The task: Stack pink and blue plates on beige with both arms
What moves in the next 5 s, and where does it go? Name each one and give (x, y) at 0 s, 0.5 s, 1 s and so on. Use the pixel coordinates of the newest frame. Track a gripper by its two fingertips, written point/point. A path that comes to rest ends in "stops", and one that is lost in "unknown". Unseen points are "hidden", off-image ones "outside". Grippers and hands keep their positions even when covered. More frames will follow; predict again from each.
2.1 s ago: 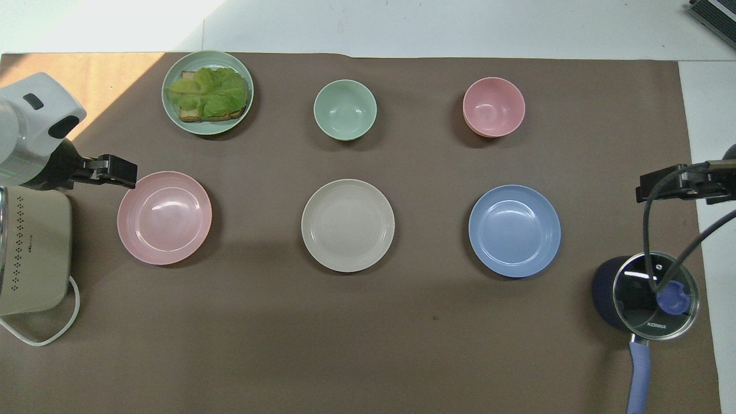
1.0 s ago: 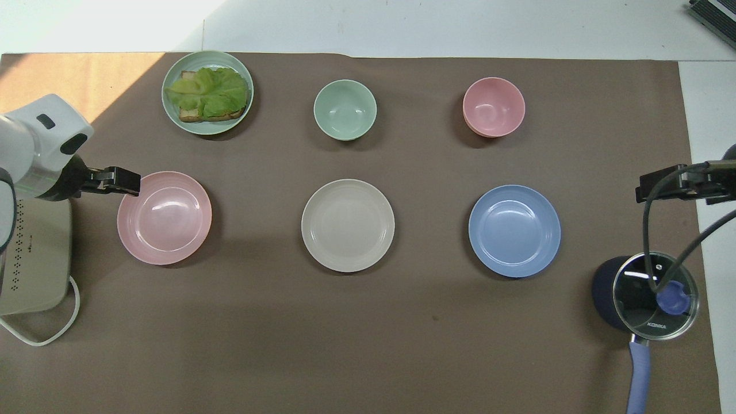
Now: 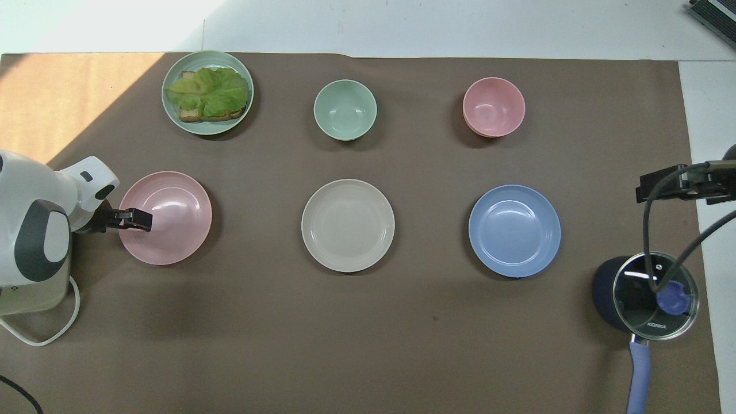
pink plate: (164, 217) (164, 217) (170, 216) (175, 226) (175, 222) (197, 214) (305, 204) (345, 215) (347, 224) stops
robot's left gripper: (145, 224)/(103, 226) (146, 228)/(108, 229) (137, 230)/(122, 231) (133, 231)/(129, 231) (126, 228)/(123, 228) (134, 217)/(132, 218) (266, 219)/(264, 220) (301, 228)/(299, 229) (307, 226)/(287, 235) (258, 211)/(212, 220) (120, 187)/(60, 195)
robot's right gripper: (710, 197)/(642, 195) (710, 197)/(642, 195) (710, 197)/(642, 195) (710, 197)/(642, 195) (710, 197)/(642, 195) (712, 196)/(645, 194) (715, 194)/(647, 192) (715, 194)/(647, 192) (713, 183)/(647, 181) (685, 186)/(625, 184) (621, 207)/(573, 206)

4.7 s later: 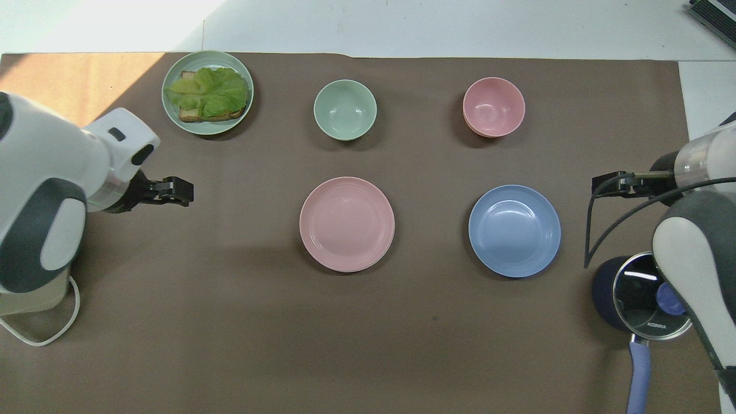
blue plate: (514, 231) (514, 231) (514, 231) (513, 227) (514, 223) (471, 220) (405, 233) (364, 237) (357, 230) (349, 228) (347, 224)
robot's left gripper: (185, 199)/(132, 204) (94, 186)/(33, 192) (97, 189)/(35, 195) stops
robot's right gripper: (653, 194)/(598, 193) (603, 222)/(559, 222) (581, 229)/(549, 227) (558, 228)/(550, 227) (562, 225)/(559, 225) (526, 218)/(524, 217) (437, 236)/(435, 236) (413, 234)/(411, 234) (410, 230)/(407, 230) (399, 232)/(395, 231) (411, 226)/(376, 224)

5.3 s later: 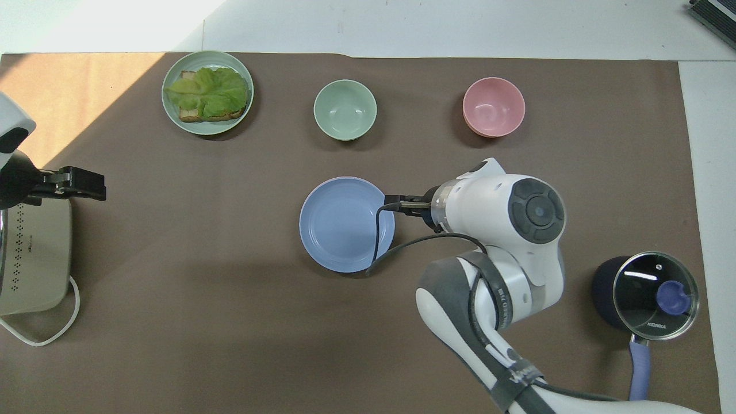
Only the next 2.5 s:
robot's right gripper: (436, 213)/(395, 208) (559, 201)/(511, 193) (705, 197)/(642, 190) (735, 193)/(662, 188) (727, 192)/(657, 187) (720, 209)/(650, 204)

